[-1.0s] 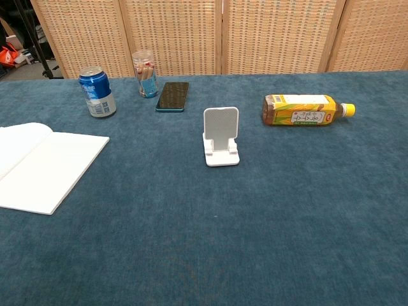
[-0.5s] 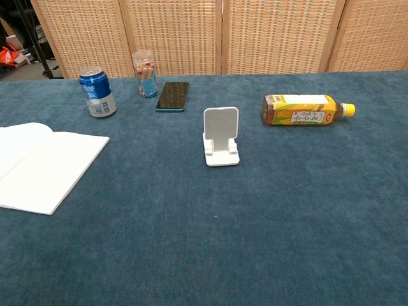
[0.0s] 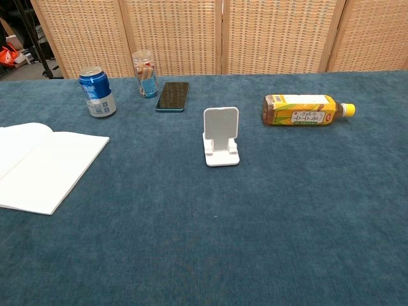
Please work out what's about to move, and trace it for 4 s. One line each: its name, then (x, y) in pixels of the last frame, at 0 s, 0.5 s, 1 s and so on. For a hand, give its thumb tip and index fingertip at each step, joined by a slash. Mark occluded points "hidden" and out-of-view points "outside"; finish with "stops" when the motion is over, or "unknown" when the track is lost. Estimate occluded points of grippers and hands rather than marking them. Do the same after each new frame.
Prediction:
white and yellow notebook: (27, 164) (27, 164) (27, 164) (27, 164) (27, 163) (30, 159) (37, 148) (54, 145) (62, 158)
left robot hand: outside outside outside outside outside outside outside (39, 116)/(36, 101) (46, 122)/(44, 105)

